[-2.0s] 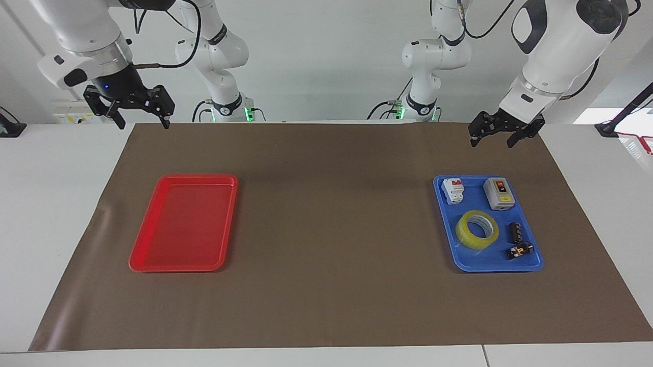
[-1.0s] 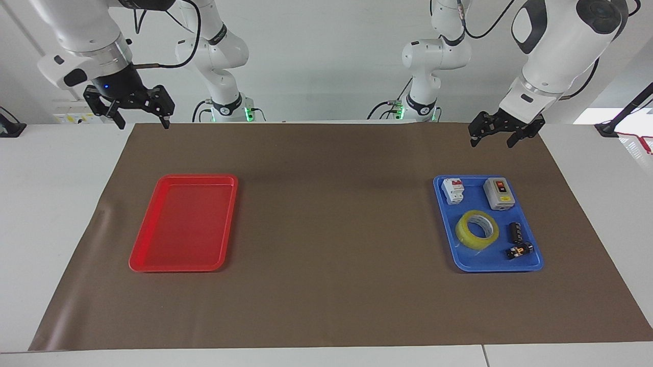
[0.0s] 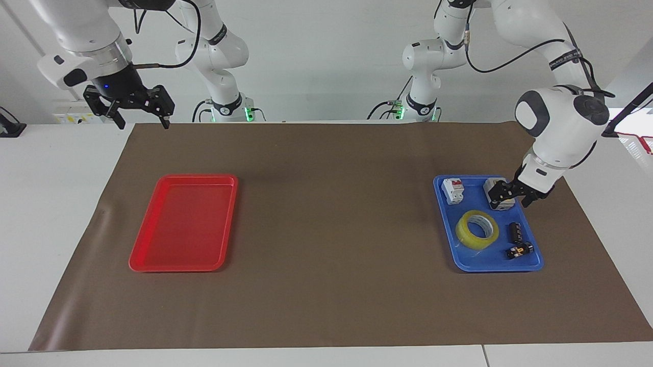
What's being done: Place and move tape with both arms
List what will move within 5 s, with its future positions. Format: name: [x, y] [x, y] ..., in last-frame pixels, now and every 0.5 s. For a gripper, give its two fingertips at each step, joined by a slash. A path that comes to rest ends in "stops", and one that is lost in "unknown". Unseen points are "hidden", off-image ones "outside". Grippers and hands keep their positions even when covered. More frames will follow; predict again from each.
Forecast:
yellow tape roll: [476, 229] [476, 229] [477, 229] [477, 229] [443, 218] [364, 217] [328, 222] stops
robot's left gripper: [498, 208]/[527, 206] [497, 227]/[524, 224] [485, 229]/[508, 227] [491, 229]/[497, 228] [463, 212]/[469, 210] [362, 208]/[368, 205] [336, 218]/[342, 215] [358, 220]/[379, 209] [475, 173]/[506, 165] [489, 137]/[523, 135] [480, 139]/[512, 138]
robot's right gripper: [123, 125]/[164, 125] [123, 125]/[164, 125] [123, 125]/[164, 125] [123, 125]/[164, 125] [123, 125]/[164, 125] [123, 125]/[164, 125] [123, 125]/[164, 125] [122, 125]/[163, 125] [129, 126]/[171, 125] [232, 169]/[268, 164] [298, 212]/[327, 206]

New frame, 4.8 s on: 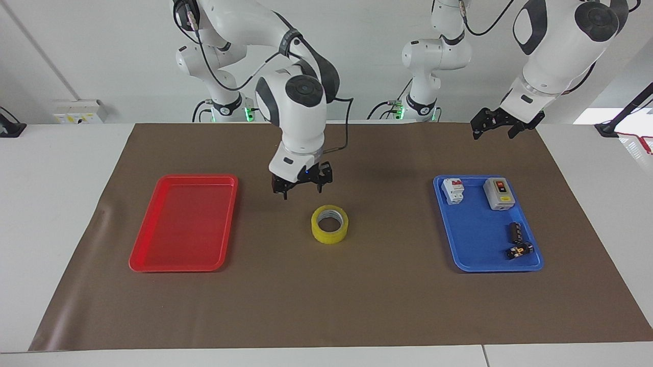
yellow tape roll: [330, 224] [330, 224] [329, 224] [320, 218] [276, 206] [209, 207] [187, 211] stops
robot's right gripper: [289, 199]/[320, 193] [298, 227]/[325, 220] [298, 228]/[323, 222] [307, 228]/[313, 226] [269, 216]/[277, 215] [182, 218]/[189, 215] [168, 224]/[175, 221] [174, 226]/[180, 223] [162, 227]/[185, 219] [135, 181]/[172, 177] [110, 129]/[151, 129]

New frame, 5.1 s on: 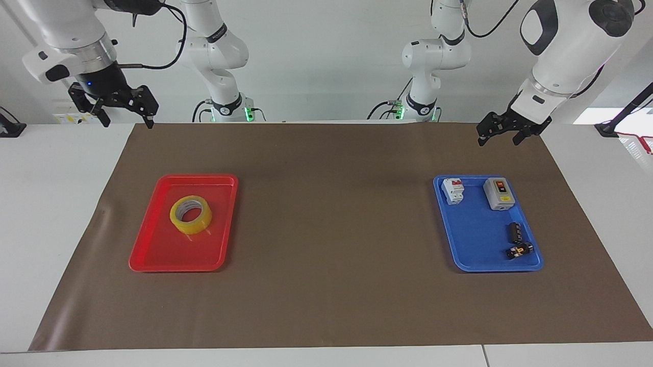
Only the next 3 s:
robot's right gripper: [108, 124]/[149, 125] [120, 120]/[160, 123] stops

